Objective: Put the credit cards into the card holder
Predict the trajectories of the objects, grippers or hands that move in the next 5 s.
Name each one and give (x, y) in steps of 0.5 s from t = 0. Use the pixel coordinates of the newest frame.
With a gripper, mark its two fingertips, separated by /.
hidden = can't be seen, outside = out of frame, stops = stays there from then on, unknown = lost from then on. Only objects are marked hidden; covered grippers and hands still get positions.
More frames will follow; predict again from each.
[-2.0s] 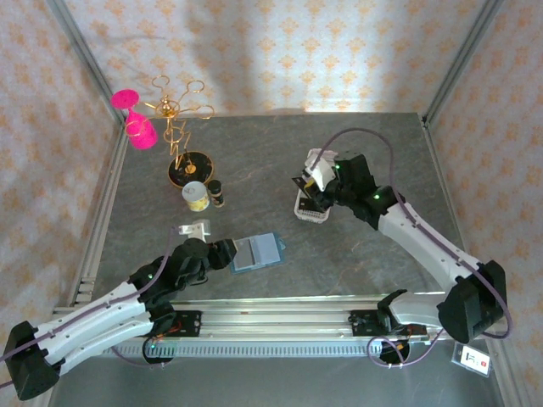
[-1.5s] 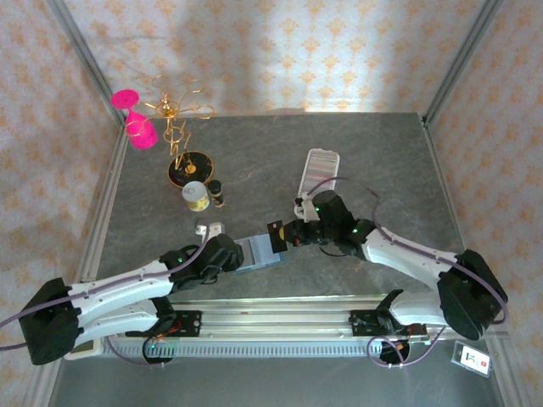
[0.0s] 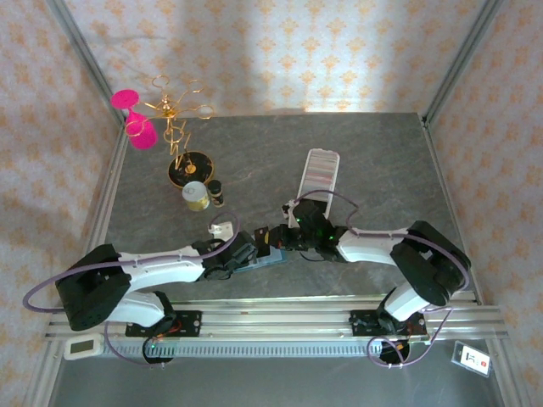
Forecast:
black credit card: (262, 242) (260, 240) (258, 242) (254, 246) (251, 250) (249, 250) (246, 250) stops
robot's left gripper: (232, 255)/(239, 253) (234, 254)/(241, 253) (234, 255)/(241, 253) (233, 255)/(241, 253) (225, 259)/(236, 254) (222, 260)/(233, 253) (224, 259)/(234, 253) (224, 259)/(234, 253) (225, 259)/(234, 253) (225, 259)/(234, 253) (235, 255)/(241, 250)
robot's right gripper: (267, 239)/(267, 239) (266, 237)/(266, 237) (263, 238)/(263, 238) (261, 247)/(261, 247) (254, 248)/(254, 248) (252, 248)/(252, 248) (248, 248)/(249, 248) (250, 245)/(255, 246) (248, 248)/(252, 248) (243, 247)/(248, 248) (248, 246)/(251, 247)

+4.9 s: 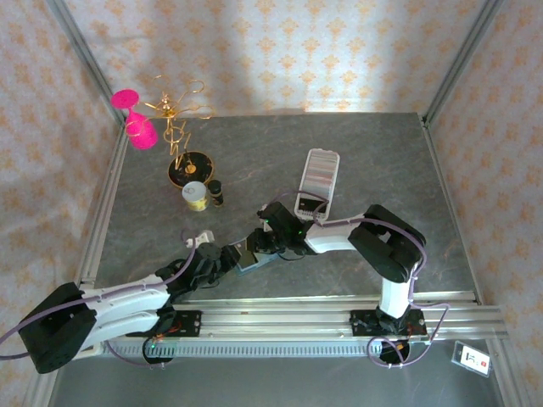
black credit card: (244, 254) (246, 252) (242, 254) (235, 257) stops
robot's left gripper: (231, 256)/(238, 251) (239, 253)/(242, 249) (234, 255)/(234, 255) (226, 258)/(226, 258) stops
robot's right gripper: (248, 246)/(251, 246) (249, 246)/(252, 246) (252, 234)/(260, 234) (268, 237)/(281, 237) (259, 239)/(275, 237) (262, 239)/(272, 237) (258, 242)/(275, 238) (264, 237)/(271, 235) stops

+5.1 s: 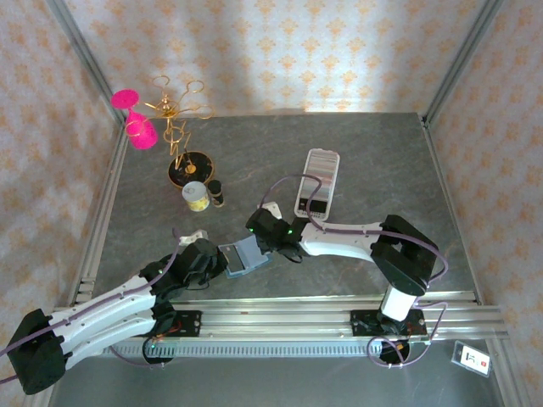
teal card holder: (244, 256) (245, 256) (253, 254) (258, 254) stops
robot's left gripper: (224, 259)/(224, 259) (224, 260)/(228, 258) (242, 250)/(249, 247) (259, 249)/(260, 248) (249, 254)/(249, 254) (247, 259)/(247, 259) stops
robot's right gripper: (267, 236)/(270, 235) (271, 237)/(271, 237) (270, 243)/(270, 243) (283, 245)/(283, 245) (281, 247)/(281, 247) (270, 245)/(270, 245) (268, 244)/(268, 244) (262, 245)/(262, 245) (261, 247)/(261, 247) stops

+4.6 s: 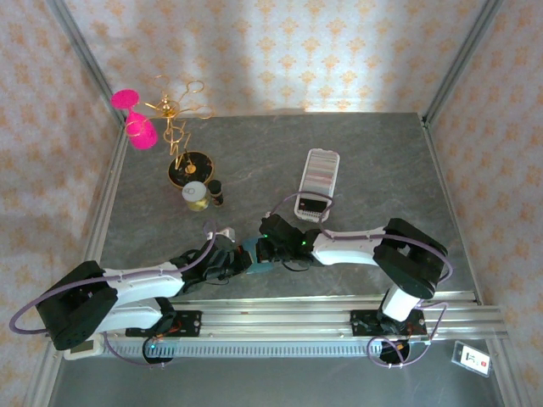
robot's left gripper: (251, 259)/(251, 259) (251, 259)/(251, 259) (251, 259)/(251, 259) (249, 260)/(249, 260) (247, 259)/(247, 259) (237, 253)/(237, 253) (191, 227)/(217, 214) (139, 217)/(169, 199) (122, 224)/(149, 205) (144, 199)/(173, 189) (146, 193)/(175, 184)
robot's right gripper: (259, 251)/(259, 251) (259, 248)/(259, 248) (258, 249)/(258, 249) (258, 250)/(258, 250) (258, 252)/(258, 252) (259, 253)/(259, 253) (252, 240)/(272, 241) (349, 177)/(379, 186) (365, 205)/(396, 212) (365, 190)/(394, 195) (368, 184)/(397, 192)

